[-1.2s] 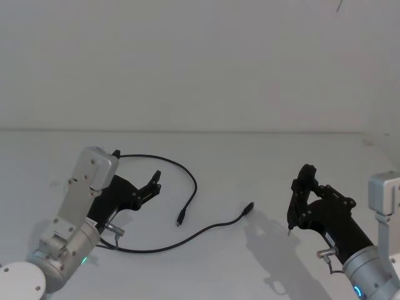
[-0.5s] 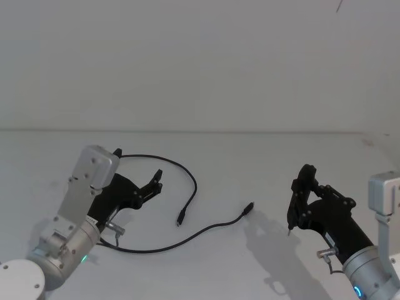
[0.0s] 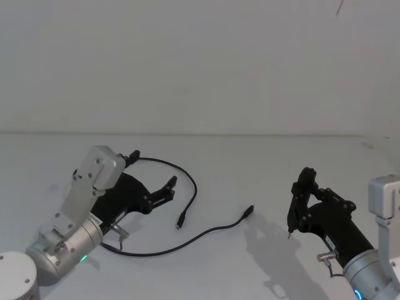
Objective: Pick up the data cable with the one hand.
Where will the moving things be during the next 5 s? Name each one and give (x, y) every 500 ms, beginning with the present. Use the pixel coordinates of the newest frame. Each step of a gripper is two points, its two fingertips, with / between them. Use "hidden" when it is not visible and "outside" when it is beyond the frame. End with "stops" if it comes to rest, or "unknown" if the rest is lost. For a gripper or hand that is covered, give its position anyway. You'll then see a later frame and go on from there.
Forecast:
black electric screwdriver: (299, 199) (299, 199) (299, 199) (299, 199) (299, 199) (299, 199) (299, 199) (299, 199) (299, 198) (296, 191) (289, 174)
left gripper: (138, 152)/(175, 178) (164, 180)/(196, 210) (179, 205)/(206, 234) (190, 215)/(217, 242) (200, 217)/(226, 242) (209, 218)/(227, 237) (215, 220)/(223, 230) (217, 225)/(220, 230) (217, 225)/(220, 231) (213, 222)/(216, 228) (210, 226)/(213, 232)
right gripper: (296, 186)/(310, 184) (296, 186)/(310, 184) (296, 186)/(310, 184) (296, 186)/(310, 184) (296, 186)/(310, 184) (296, 186)/(310, 184) (296, 186)/(310, 184) (296, 186)/(310, 184) (296, 185)/(310, 183) (293, 177)/(308, 175) (287, 160)/(302, 159)

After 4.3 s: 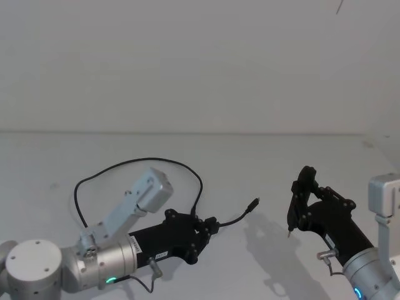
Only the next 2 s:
black data cable: (157, 204) (156, 207) (155, 209) (155, 211) (155, 213)
black electric screwdriver: (299, 197) (292, 181) (285, 164) (274, 165) (275, 171)
left gripper: (214, 221)/(217, 227) (211, 224)/(214, 231) (208, 228)/(211, 235) (207, 230)/(210, 237) (207, 232)/(210, 239)
right gripper: (296, 184)/(310, 182) (289, 167)/(304, 166) (283, 150)/(298, 149) (273, 150)/(288, 151) (274, 156)/(289, 157)

